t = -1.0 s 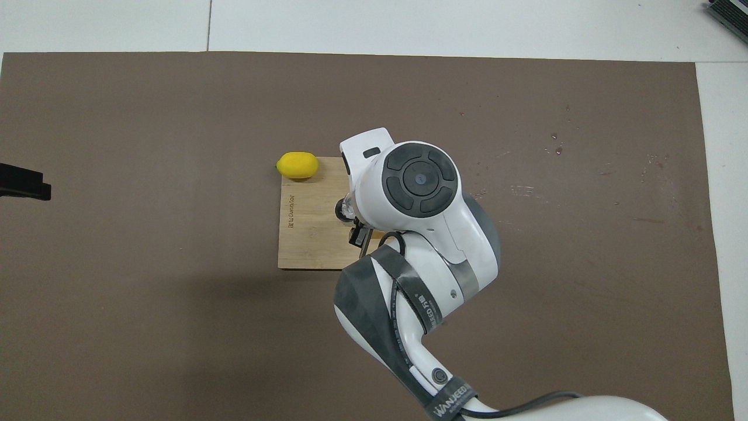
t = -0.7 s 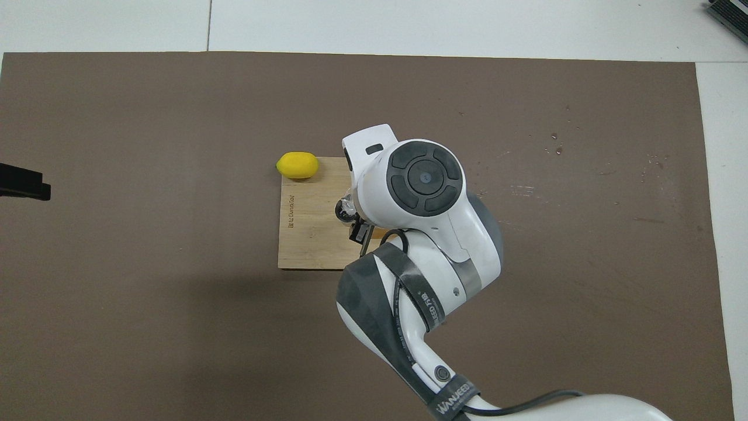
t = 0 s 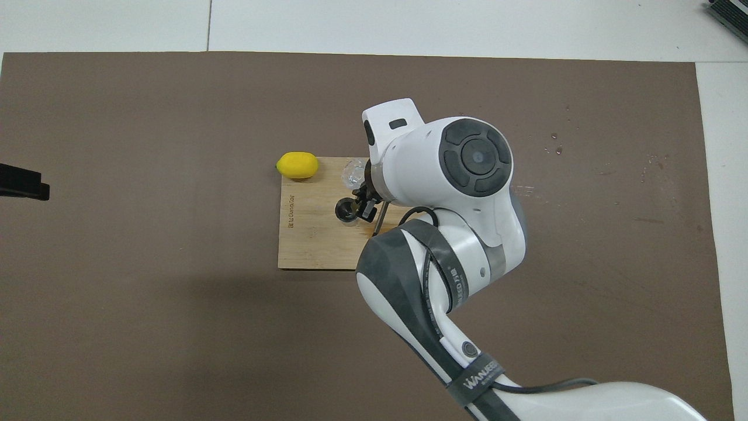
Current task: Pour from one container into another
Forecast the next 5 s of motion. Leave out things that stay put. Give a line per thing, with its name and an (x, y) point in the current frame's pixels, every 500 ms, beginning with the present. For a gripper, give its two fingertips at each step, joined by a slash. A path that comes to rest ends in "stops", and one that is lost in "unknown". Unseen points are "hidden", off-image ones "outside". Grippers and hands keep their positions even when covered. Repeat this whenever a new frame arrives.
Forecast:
small clear glass: (356, 175) (411, 142) (482, 132) (543, 152) (579, 180) (591, 204) (591, 214) stops
robot's left gripper: (40, 191)/outside (39, 191)/outside (37, 191)/outside (37, 191)/outside (39, 184)/outside (47, 180)/outside (57, 179)/outside (56, 176)/outside stops
robot's right gripper: (371, 166)/(359, 191) (421, 134)/(410, 159) (491, 126)/(482, 150) (547, 142)/(542, 166) (578, 172)/(576, 196) (584, 191)/(583, 215) (587, 204)/(586, 226) (586, 202)/(586, 224) (587, 205)/(586, 227) (588, 202)/(587, 231) (604, 189)/(603, 231)

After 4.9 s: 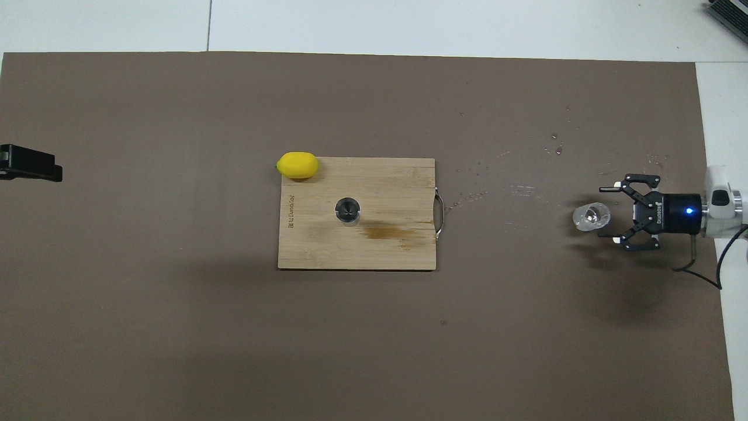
robot's right gripper: (598, 191)/(597, 232) (639, 172)/(632, 218) (634, 150)/(612, 192) (614, 153)/(581, 183) (598, 162)/(555, 180) (625, 181)/(574, 189) (717, 208)/(657, 206) outside/(692, 204) (737, 203)/(669, 200) (721, 209)/(653, 206) (726, 210)/(658, 205)

